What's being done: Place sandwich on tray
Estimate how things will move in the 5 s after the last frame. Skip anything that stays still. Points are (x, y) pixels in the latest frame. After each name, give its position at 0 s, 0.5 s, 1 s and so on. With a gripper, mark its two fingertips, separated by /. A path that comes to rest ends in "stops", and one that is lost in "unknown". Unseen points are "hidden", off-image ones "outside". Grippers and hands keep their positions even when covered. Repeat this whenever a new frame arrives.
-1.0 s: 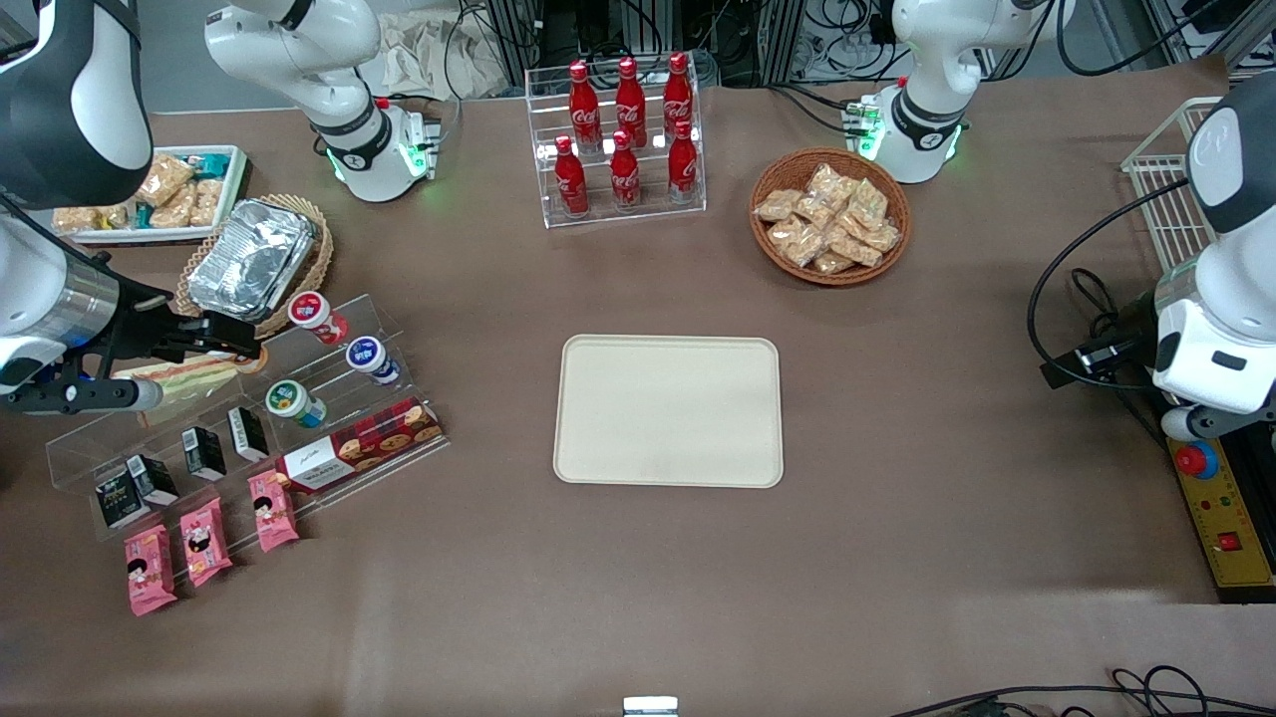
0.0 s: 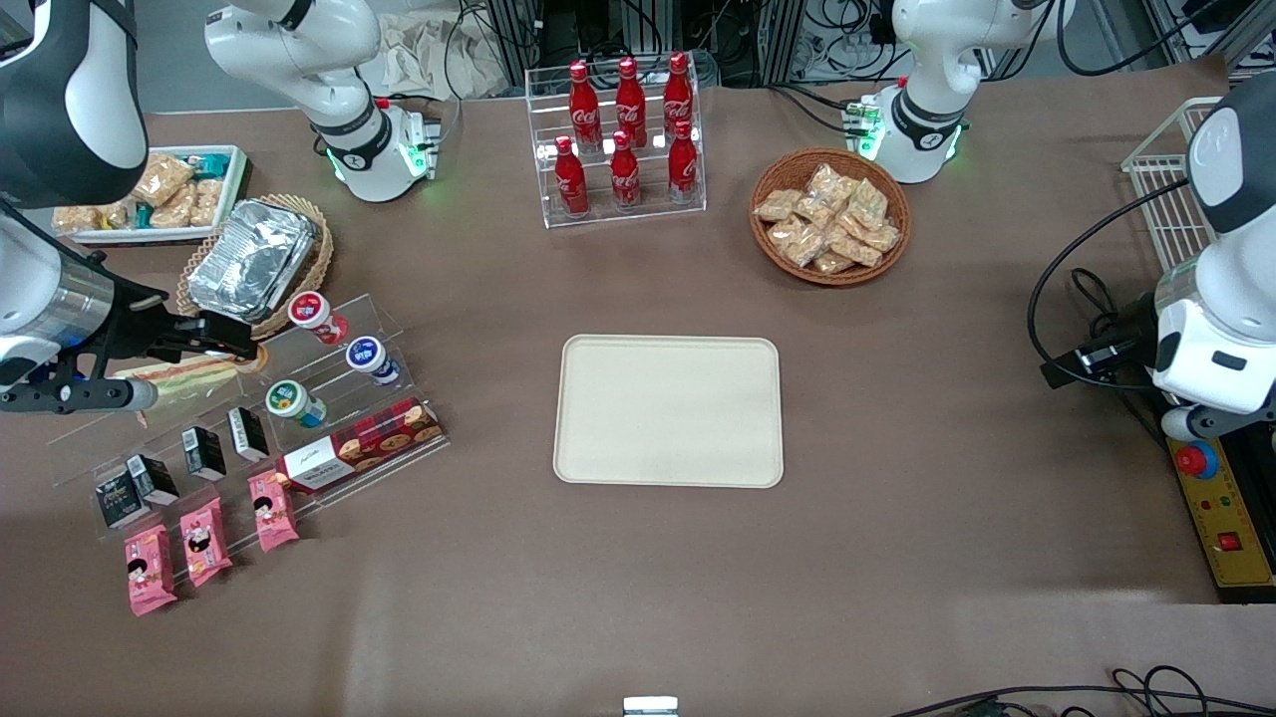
wrapped triangular sandwich: (175, 382) (175, 382) (175, 382) (175, 382) (175, 382) (175, 382) (175, 382) (174, 382) (160, 386) (136, 398) (200, 396)
gripper: (191, 356)/(261, 352) (116, 353)/(185, 361) (77, 349)/(141, 365) (85, 344)/(137, 377) (92, 346)/(134, 385) (117, 357)/(147, 404) (137, 360)/(165, 406) (149, 370)/(169, 404) (146, 384)/(157, 401) (83, 402)/(99, 417) (166, 402)/(180, 418)

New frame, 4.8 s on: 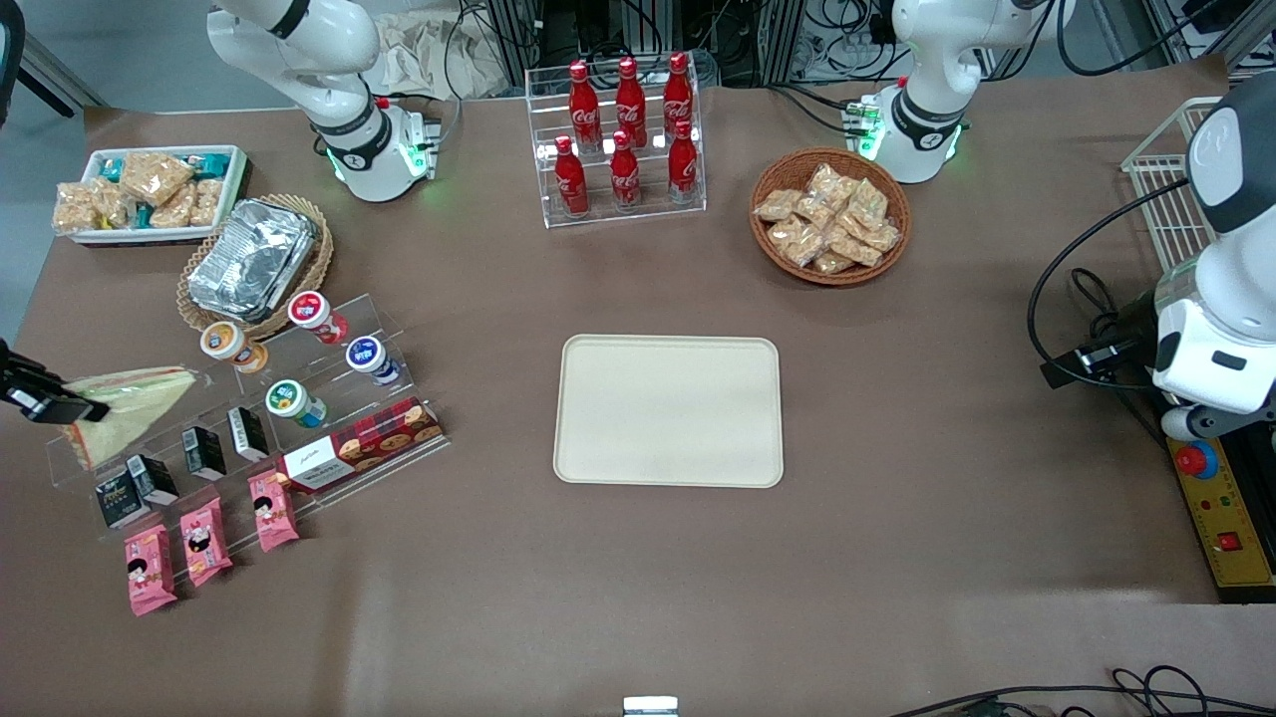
wrapped triangular sandwich: (126, 406) (300, 382) (501, 337) (583, 366) (603, 411) (604, 441) (609, 447) stops
gripper: (105, 405)/(120, 419) (287, 378)/(302, 396) (502, 317)/(521, 334) (601, 348)/(613, 368) (606, 395)/(616, 414) (604, 429)/(613, 451) (617, 420)/(627, 443) (620, 419)/(637, 458) (586, 413)/(625, 450) (438, 395)/(498, 412) (262, 395)/(331, 391)

